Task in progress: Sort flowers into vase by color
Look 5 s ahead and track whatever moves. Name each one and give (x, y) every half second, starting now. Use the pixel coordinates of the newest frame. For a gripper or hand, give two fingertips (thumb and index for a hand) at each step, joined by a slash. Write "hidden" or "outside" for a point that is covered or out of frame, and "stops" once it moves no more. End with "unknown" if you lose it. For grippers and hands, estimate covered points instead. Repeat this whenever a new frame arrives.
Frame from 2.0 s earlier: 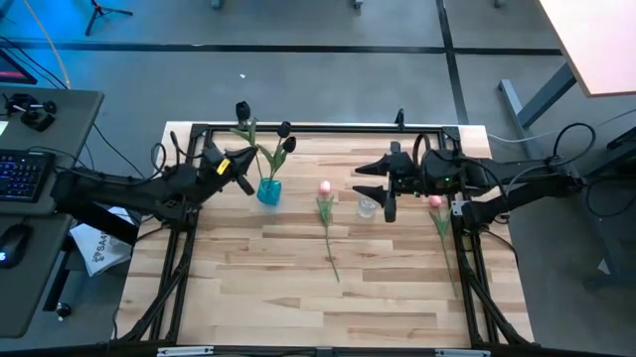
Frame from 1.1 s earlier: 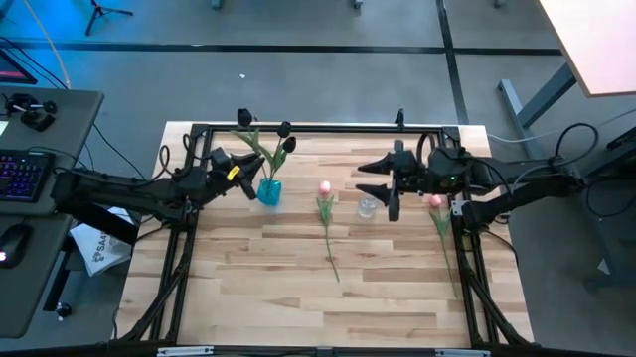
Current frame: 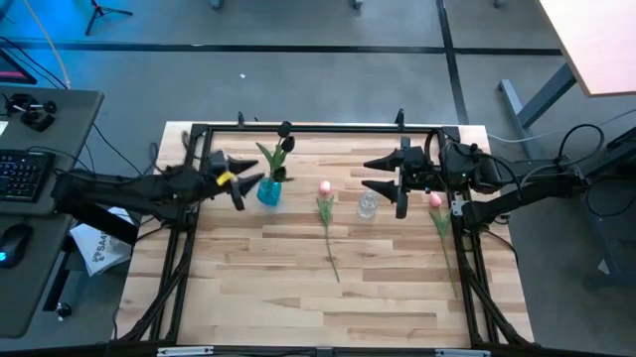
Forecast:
pink tulip: (328, 227) (328, 227) (328, 227) (328, 227) (328, 227) (326, 226) (345, 230) (347, 222) (356, 188) (377, 160) (381, 150)
robot's left gripper: (259, 163)/(264, 174) (248, 145)/(253, 158) (245, 143)/(248, 158) (241, 138)/(246, 153) (241, 139)/(246, 154) (241, 138)/(246, 153) (241, 139)/(246, 153) (253, 154)/(252, 170) (312, 193)/(315, 211) (305, 187)/(307, 206) (292, 174)/(296, 193)
robot's right gripper: (363, 182)/(365, 167) (379, 212)/(385, 202) (358, 256)/(363, 250) (324, 241)/(333, 237) (322, 226)/(332, 222) (324, 225)/(332, 221) (346, 226)/(346, 225) (351, 236)/(351, 236) (358, 202)/(358, 202) (361, 179)/(361, 179) (374, 154)/(374, 154)

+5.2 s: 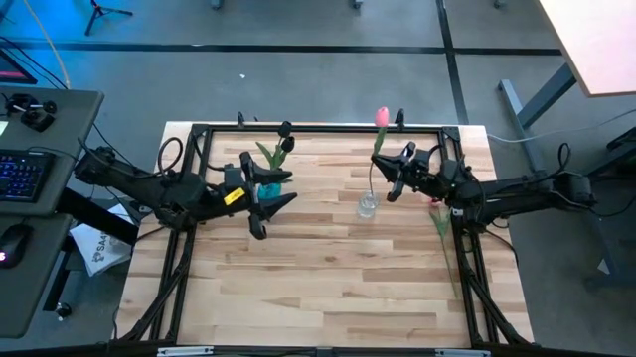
pink tulip: (378, 150) (371, 159) (361, 170) (355, 176) stops
pink tulip: (443, 243) (443, 243) (443, 243) (443, 243) (443, 243) (443, 243) (443, 243) (438, 246) (427, 250) (419, 252) (419, 252)
robot's left gripper: (292, 174)/(296, 193) (291, 172)/(296, 190) (292, 174)/(297, 193) (292, 170)/(298, 189) (293, 162)/(300, 180) (293, 163)/(300, 181) (294, 165)/(300, 183) stops
robot's right gripper: (371, 157)/(371, 157) (367, 164)/(367, 164) (366, 181)/(371, 170) (402, 208)/(412, 200) (422, 241)/(432, 236) (436, 257)/(442, 249) (442, 251)/(446, 241) (440, 260)/(443, 250) (419, 274)/(420, 263) (408, 266)/(414, 256) (414, 252)/(425, 252)

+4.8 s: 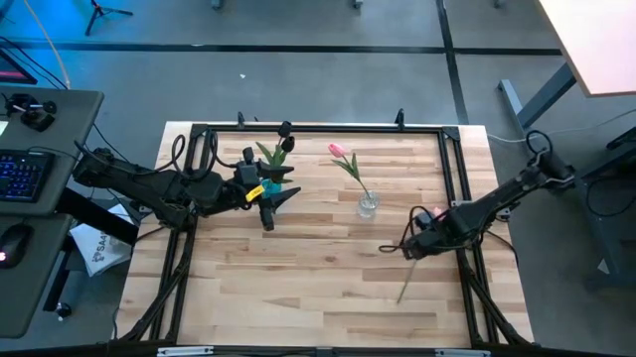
pink tulip: (419, 252) (419, 252) (418, 249) (411, 220) (406, 165) (395, 156) (386, 153) (379, 157) (371, 168) (364, 176) (362, 175)
robot's left gripper: (294, 170)/(300, 187) (294, 170)/(300, 187) (294, 169)/(300, 187) (289, 167)/(293, 185) (290, 167)/(293, 186) (286, 163)/(286, 181) (280, 156)/(279, 174) (271, 146)/(270, 165) (264, 139)/(266, 157) (254, 137)/(260, 155) (257, 161)/(259, 171)
robot's right gripper: (417, 253)/(428, 250) (416, 247)/(428, 248) (420, 242)/(425, 242) (413, 218)/(413, 218) (407, 166)/(407, 166) (390, 153)/(390, 153) (385, 153)/(385, 153) (374, 156)/(374, 156) (374, 165)/(374, 162) (388, 175)/(392, 160) (402, 165)/(405, 159)

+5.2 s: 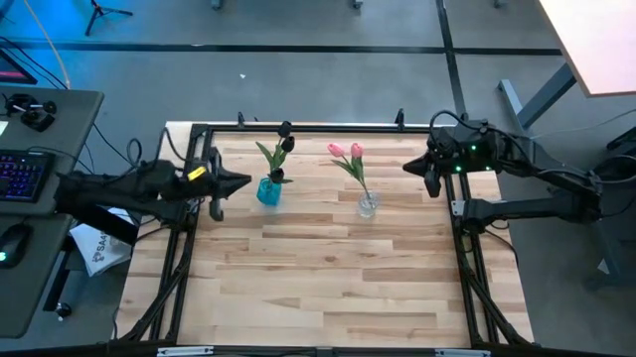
robot's left gripper: (253, 177)/(253, 178) (243, 184)/(243, 184) (247, 187)/(247, 187) stops
robot's right gripper: (404, 169)/(404, 168) (403, 167)/(403, 167) (416, 189)/(416, 189) (394, 204)/(394, 204) (399, 208)/(399, 208) (395, 215)/(395, 215) (403, 210)/(403, 210) stops

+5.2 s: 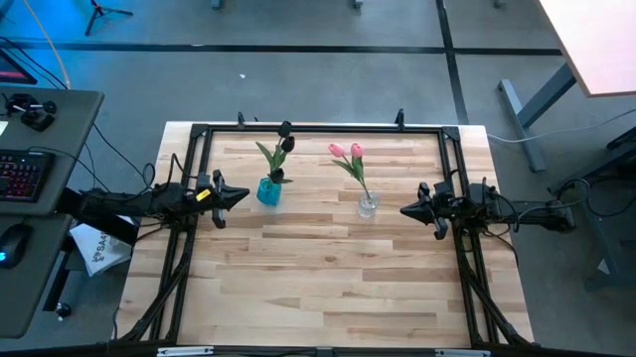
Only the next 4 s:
human hand: outside (0, 297)/(18, 288) (1, 264)/(28, 243) (0, 254)/(14, 230) (0, 249)/(7, 224) (0, 250)/(7, 224) stops

